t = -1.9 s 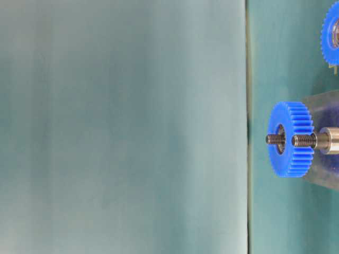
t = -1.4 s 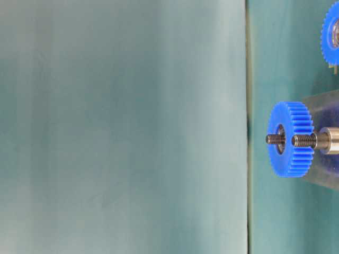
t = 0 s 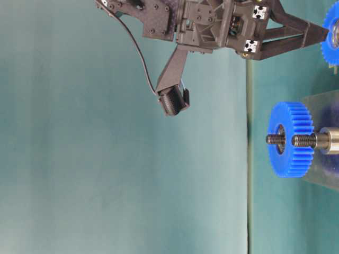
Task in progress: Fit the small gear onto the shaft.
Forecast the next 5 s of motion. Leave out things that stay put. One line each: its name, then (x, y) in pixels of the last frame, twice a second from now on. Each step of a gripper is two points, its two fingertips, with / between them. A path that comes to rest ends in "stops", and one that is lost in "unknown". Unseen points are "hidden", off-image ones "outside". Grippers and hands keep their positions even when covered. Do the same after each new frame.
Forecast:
small blue gear: (336, 33) (336, 33) (336, 33) (336, 32) (332, 38) (319, 74) (305, 110) (295, 140) (296, 140) (301, 140) (308, 141)
black robot gripper: (328, 34)/(326, 33) (336, 33)/(334, 32) (336, 32)/(335, 32) (338, 31)/(338, 32) (335, 37)/(335, 37) (317, 72)/(316, 70) (299, 108)/(297, 103) (285, 137)/(282, 131) (287, 140)/(284, 133) (289, 135)/(283, 125) (291, 128)/(283, 114)

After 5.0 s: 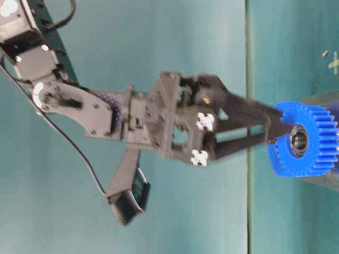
black robot gripper: (291, 128)/(283, 114) (284, 133)/(280, 127) (299, 102)/(297, 100) (292, 114)/(290, 112) (296, 116)/(294, 115) (287, 119)/(285, 117) (276, 130)/(274, 127) (288, 112)/(286, 110) (286, 113)/(283, 112) (295, 129)/(293, 126) (277, 127)/(275, 125)

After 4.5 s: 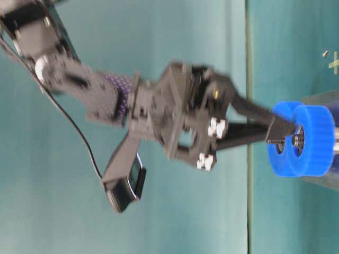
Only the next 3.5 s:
black robot gripper: (296, 129)/(293, 126) (277, 127)/(275, 125) (294, 121)/(292, 119) (299, 143)/(297, 140) (300, 159)/(298, 156) (301, 149)/(299, 147) (281, 127)/(279, 125) (275, 117)/(273, 115)

